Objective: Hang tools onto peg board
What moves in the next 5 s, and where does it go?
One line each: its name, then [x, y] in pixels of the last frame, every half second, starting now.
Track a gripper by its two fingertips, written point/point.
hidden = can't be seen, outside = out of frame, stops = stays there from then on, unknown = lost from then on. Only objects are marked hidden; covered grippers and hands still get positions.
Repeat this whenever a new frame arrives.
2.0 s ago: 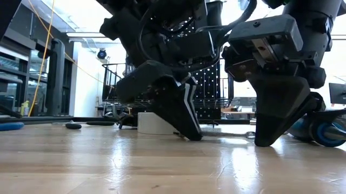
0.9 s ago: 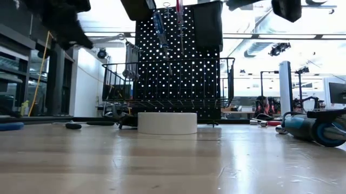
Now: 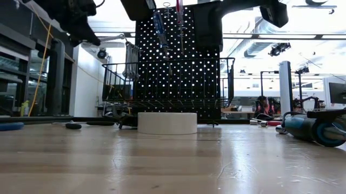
silver wrench: [103, 40] [109, 41] [109, 42] [108, 41] [109, 47] [112, 52] [117, 57] [120, 59] stops
robot's left gripper: [99, 44]/[99, 44] [105, 46]/[105, 46] [103, 41]/[103, 41] [105, 47]/[105, 47] [106, 50]/[106, 50] [111, 57]/[111, 57] [109, 61]/[111, 57] [108, 53]/[111, 51] [110, 53]/[110, 53] [116, 65]/[115, 67] [120, 67]/[119, 68]

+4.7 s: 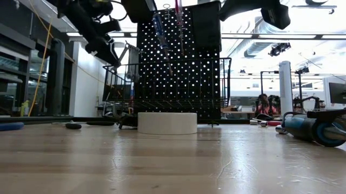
silver wrench: [120, 59] [120, 57] [123, 56] [131, 61] [128, 61] stops
robot's left gripper: [121, 66]/[119, 67] [119, 64]/[119, 64] [119, 57]/[119, 57] [124, 52]/[124, 52] [124, 54]/[124, 54] [120, 40]/[120, 40] [127, 47]/[127, 47] [128, 50]/[128, 50] [127, 51]/[127, 51] [111, 57]/[111, 57] [95, 61]/[95, 61]
robot's right gripper: [220, 28]/[220, 28] [220, 28]/[220, 28] [220, 28]/[220, 28] [221, 29]/[221, 29] [221, 29]/[221, 29] [223, 31]/[223, 31] [223, 32]/[223, 32] [222, 32]/[222, 32] [222, 32]/[222, 32] [223, 33]/[223, 33] [210, 36]/[210, 36]

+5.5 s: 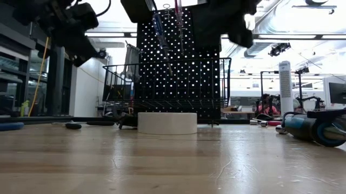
hex key set in black holder: [129, 120] [129, 120] [128, 120] [126, 119] [117, 117] [86, 113] [86, 121] stops
robot's left gripper: [98, 57]/[98, 57] [118, 94]/[114, 94] [120, 109]/[110, 116] [123, 118]/[114, 127] [96, 132]/[94, 133] [29, 128]/[28, 128] [39, 83]/[39, 83] [84, 100]/[72, 103] [96, 79]/[83, 81] [98, 60]/[87, 62] [115, 78]/[105, 82]
robot's right gripper: [200, 44]/[202, 49] [186, 58]/[189, 70] [176, 46]/[186, 57] [177, 47]/[187, 57] [177, 46]/[187, 57] [177, 47]/[187, 57] [175, 45]/[185, 56] [174, 40]/[183, 53] [165, 22]/[169, 27] [165, 23]/[165, 23] [163, 19]/[163, 19]

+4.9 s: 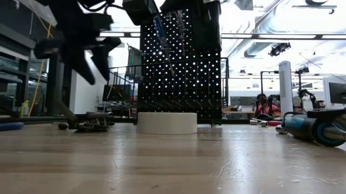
hex key set in black holder: [86, 121] [86, 121] [86, 121] [87, 122] [89, 123] [73, 123] [48, 123] [49, 124] [69, 124] [78, 124] [96, 124]
robot's left gripper: [109, 80]/[97, 84] [115, 78]/[103, 82] [116, 85]/[94, 90] [107, 112]/[78, 115] [103, 128]/[73, 130] [88, 130]/[61, 127] [76, 102]/[41, 98] [61, 133]/[20, 136] [84, 120]/[56, 127] [86, 124]/[57, 133] [104, 128]/[90, 142]
robot's right gripper: [162, 19]/[162, 19] [165, 22]/[165, 22] [167, 24]/[167, 24] [168, 25]/[168, 25] [171, 29]/[171, 29] [174, 33]/[174, 33] [174, 33]/[174, 33] [174, 33]/[174, 33] [170, 24]/[170, 24] [167, 21]/[167, 21] [168, 21]/[168, 21]

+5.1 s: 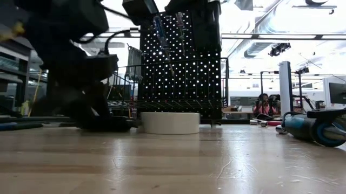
hex key set in black holder: [100, 124] [70, 124] [68, 125] [67, 125] [91, 132] [108, 139] [111, 141] [112, 140] [107, 109] [116, 98] [134, 45]
robot's left gripper: [103, 128]/[94, 138] [83, 112]/[83, 112] [67, 78]/[67, 78] [65, 120]/[65, 120] [110, 133]/[110, 133] [99, 115]/[99, 115] [62, 100]/[62, 100] [60, 101]/[60, 101] [36, 98]/[36, 98] [21, 42]/[21, 42] [68, 1]/[68, 1]
robot's right gripper: [168, 20]/[168, 20] [169, 20]/[169, 20] [171, 25]/[171, 25] [153, 14]/[153, 14] [182, 16]/[182, 17] [174, 65]/[171, 82] [210, 134]/[175, 122] [201, 158]/[164, 139] outside/[178, 184] [182, 165]/[181, 163] [158, 66]/[158, 66]

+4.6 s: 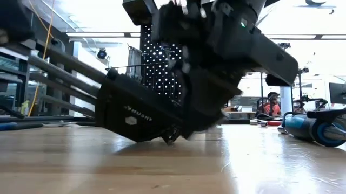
hex key set in black holder: [119, 97] [137, 32] [162, 25] [180, 55] [183, 88] [183, 102] stops
roll of masking tape: hidden [177, 123] [177, 123] [177, 123] [177, 123] [177, 123] [177, 123] [177, 123] [179, 123] [186, 107] [182, 40]
robot's left gripper: [33, 32]/[33, 32] [69, 1]/[69, 1] [72, 3]/[72, 3] [72, 2]/[72, 2] [72, 1]/[72, 1] [72, 1]/[72, 1] [72, 2]/[72, 2] [71, 1]/[71, 1] [67, 1]/[67, 1] stops
robot's right gripper: [190, 151]/[189, 150] [151, 42]/[151, 42] [190, 37]/[190, 37] [204, 67]/[204, 67] [205, 71]/[206, 69] [203, 62]/[205, 60] [188, 19]/[189, 24] [169, 53]/[170, 58] [169, 101]/[171, 99] [202, 143]/[202, 140] [167, 33]/[168, 34]

